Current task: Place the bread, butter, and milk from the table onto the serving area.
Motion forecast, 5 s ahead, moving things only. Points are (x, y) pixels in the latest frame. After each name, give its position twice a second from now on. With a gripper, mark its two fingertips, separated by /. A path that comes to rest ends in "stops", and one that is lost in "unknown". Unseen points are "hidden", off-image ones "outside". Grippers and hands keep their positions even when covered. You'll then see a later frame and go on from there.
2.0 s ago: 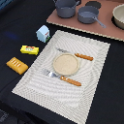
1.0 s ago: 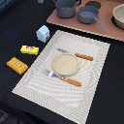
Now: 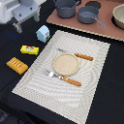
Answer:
golden toy bread loaf: (17, 66) (17, 66) (17, 66) (17, 66) (17, 66) (17, 66) (17, 66) (18, 65) (20, 58) (29, 50) (43, 45)
gripper: (21, 26)/(36, 16) (12, 42)/(28, 32) (9, 54)/(23, 43) (8, 61)/(21, 50) (11, 66)/(22, 54) (10, 69)/(21, 58) (10, 70)/(22, 59) (13, 68)/(20, 61) (11, 62)/(19, 55) (22, 50)/(30, 42) (38, 47)/(44, 39)

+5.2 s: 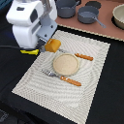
golden toy bread loaf: (48, 44) (60, 49) (63, 55) (66, 60) (67, 63) stops
gripper: (43, 47)/(49, 39) (55, 52)/(59, 44) (63, 59)/(68, 51) (65, 62)/(70, 54) (63, 66)/(71, 55) (57, 62)/(66, 49) (45, 48)/(55, 36) (33, 42)/(43, 31) (27, 45)/(35, 33) (27, 50)/(34, 39) (28, 55)/(35, 44)

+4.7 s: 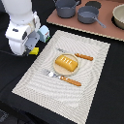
yellow butter box: (30, 50) (30, 50) (30, 50) (30, 43) (33, 39) (36, 40) (39, 50) (42, 64) (47, 78) (48, 86) (49, 88)
gripper: (27, 52)/(34, 41) (27, 55)/(34, 44) (29, 52)/(32, 47) (29, 45)/(32, 40) (30, 39)/(35, 34) (34, 40)/(40, 35) (36, 50)/(43, 45) (40, 65)/(46, 60) (44, 80)/(51, 74) (46, 89)/(52, 84) (45, 93)/(57, 84)

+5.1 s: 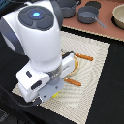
light blue milk carton: (43, 34) (43, 34) (43, 34) (43, 34) (43, 34) (43, 34) (43, 34) (43, 34) (43, 34) (43, 34) (45, 32)
gripper: (45, 94)/(60, 83) (46, 85)/(65, 71) (43, 66)/(62, 54) (42, 52)/(59, 40) (42, 41)/(57, 30) (43, 33)/(56, 22) (44, 27)/(55, 18) (42, 27)/(51, 17) (40, 31)/(48, 22) (40, 35)/(48, 26) (39, 38)/(47, 29)

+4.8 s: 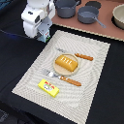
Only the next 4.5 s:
light blue milk carton: (43, 34) (46, 28) (50, 22) (57, 18) (65, 20) (72, 26) (75, 32) (74, 36) (74, 39) (76, 40)
gripper: (39, 37)/(48, 28) (40, 36)/(46, 30) (45, 26)/(50, 20) (54, 18)/(60, 12) (62, 20)/(68, 14) (69, 27)/(75, 20) (74, 34)/(81, 27) (72, 37)/(78, 31) (70, 40)/(79, 34) (74, 32)/(88, 25)

